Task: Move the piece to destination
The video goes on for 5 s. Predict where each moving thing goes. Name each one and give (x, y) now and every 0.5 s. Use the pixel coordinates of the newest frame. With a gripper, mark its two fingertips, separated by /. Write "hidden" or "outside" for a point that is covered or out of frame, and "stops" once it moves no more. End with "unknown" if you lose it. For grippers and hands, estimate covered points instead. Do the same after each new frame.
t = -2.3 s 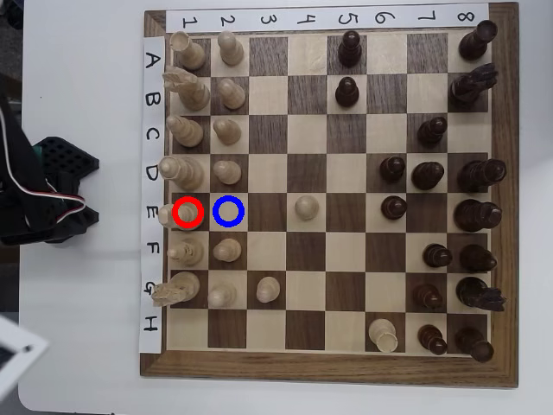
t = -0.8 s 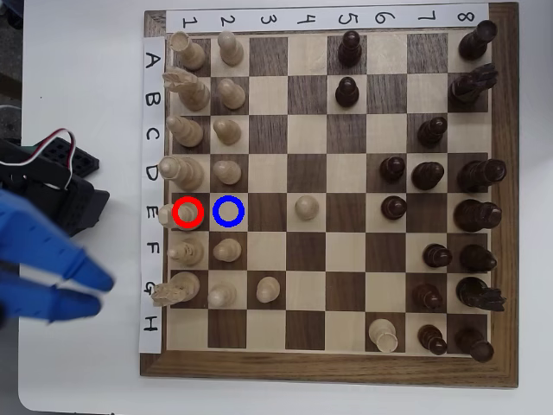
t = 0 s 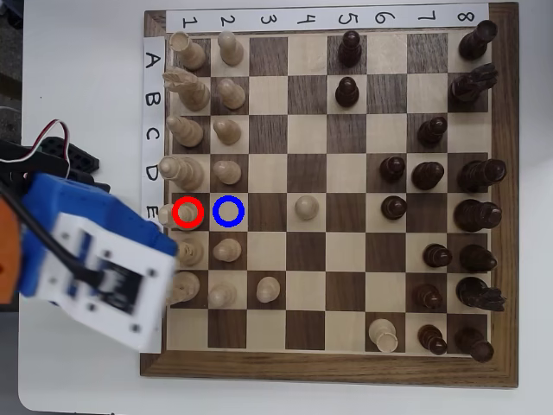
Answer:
gripper: (192, 253)/(188, 264) (233, 287)/(228, 298) (224, 313)/(220, 322) (199, 278)/(196, 285) (199, 225)/(197, 232) (188, 211)/(183, 230) (179, 208)/(173, 230) (175, 207)/(166, 235) (171, 201)/(162, 228) (166, 198)/(158, 223) (169, 195)/(162, 220)

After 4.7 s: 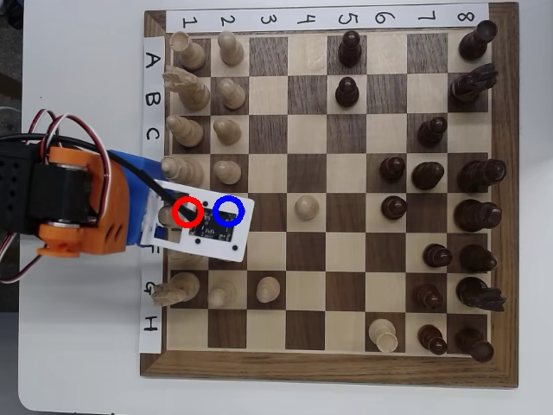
gripper: (165, 195)/(158, 220) (173, 195)/(166, 220) (180, 198)/(173, 222) (182, 202)/(175, 223) (181, 205)/(177, 218) (181, 206)/(177, 219) (178, 206)/(174, 219) (180, 209)/(175, 222) (177, 209)/(172, 223) (184, 211)/(178, 226) (187, 201)/(182, 216)

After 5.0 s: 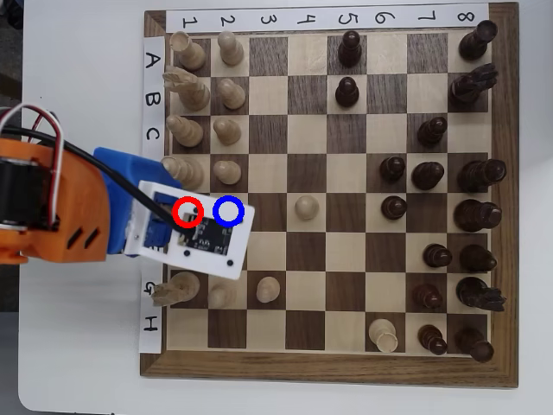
white chess king: (179, 215) (190, 212) (200, 208) (216, 207) (225, 209) (229, 211) stops
gripper: (187, 201)/(182, 216) (195, 198)/(191, 214) (202, 193)/(198, 208) (213, 193)/(209, 207) (214, 193)/(210, 207) (221, 194)/(218, 208) (222, 194)/(218, 208) (229, 195)/(225, 211) (230, 195)/(223, 222) (230, 195)/(221, 230) (225, 195)/(216, 231)

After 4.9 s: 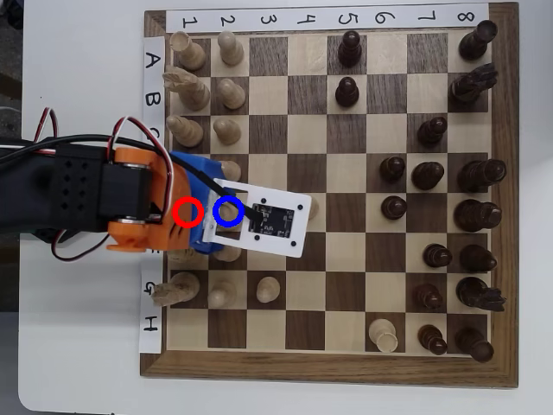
gripper: (226, 195)/(216, 230) (232, 199)/(221, 235) (232, 198)/(222, 237) (161, 205)/(155, 251) outside outside outside (25, 411)/(25, 411) (29, 363)/(29, 363) (37, 340)/(37, 340) (46, 332)/(46, 332)

